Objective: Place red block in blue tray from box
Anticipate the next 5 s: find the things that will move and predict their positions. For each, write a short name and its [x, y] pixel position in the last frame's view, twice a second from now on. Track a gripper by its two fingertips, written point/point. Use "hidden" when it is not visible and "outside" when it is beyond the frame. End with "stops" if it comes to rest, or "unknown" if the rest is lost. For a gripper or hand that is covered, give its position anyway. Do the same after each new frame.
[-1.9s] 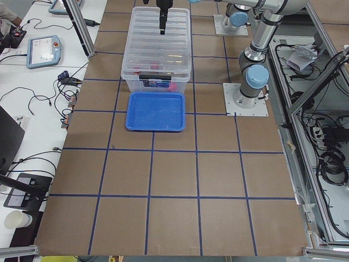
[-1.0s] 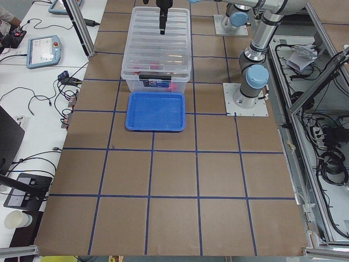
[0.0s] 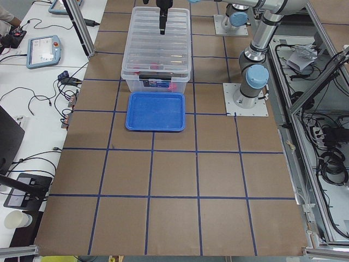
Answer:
clear plastic box lid: [158, 40] [158, 40] [158, 40] [158, 39] [158, 38] [158, 36] [158, 33] [159, 28] [159, 24] stops
robot's right gripper: [170, 4]/outside [164, 11]/[166, 3] [163, 13]/[166, 6] [163, 14]/[165, 6] [162, 12]/[164, 4] [161, 10]/[164, 2] [162, 7]/outside [162, 4]/outside outside stops

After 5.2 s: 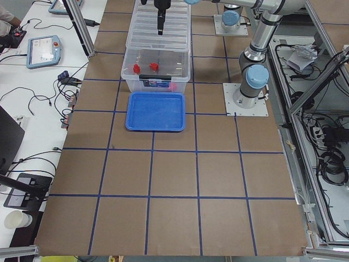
robot's left gripper: [160, 36]/[161, 25] [158, 43]/[159, 32] [152, 62]/[153, 51] [155, 71]/[155, 61] [155, 77]/[155, 67] [154, 80]/[155, 70] [155, 84]/[156, 74] [154, 87]/[154, 79] [153, 83]/[153, 80] [154, 76]/[154, 72] [155, 61]/[156, 57]

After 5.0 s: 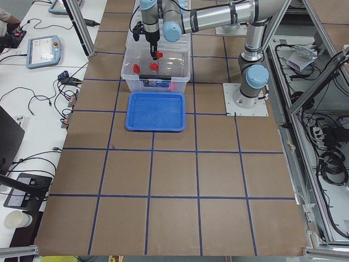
clear plastic box lid: [159, 21] [159, 21] [159, 21] [159, 21] [159, 21] [159, 22] [159, 24] [159, 26] [158, 31] [158, 36] [158, 39]
red block: [158, 55] [157, 77] [156, 98] [156, 104] [156, 110] [155, 114] stops
robot's left gripper: [155, 61]/[155, 57] [156, 71]/[157, 67] [154, 101]/[155, 96] [153, 114]/[154, 109] [151, 113]/[154, 104] [154, 81]/[156, 69] [160, 41]/[162, 30] [165, 33]/[167, 22] [164, 37]/[165, 26] stops
robot's right gripper: outside outside outside outside outside outside outside outside [161, 2]/outside [161, 8]/[162, 0] [161, 10]/[161, 3]

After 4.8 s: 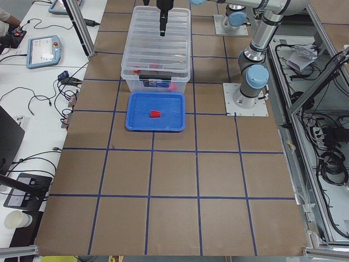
robot's right gripper: [161, 10]/[161, 2] [161, 11]/[161, 3] [158, 6]/outside outside outside outside outside outside stops

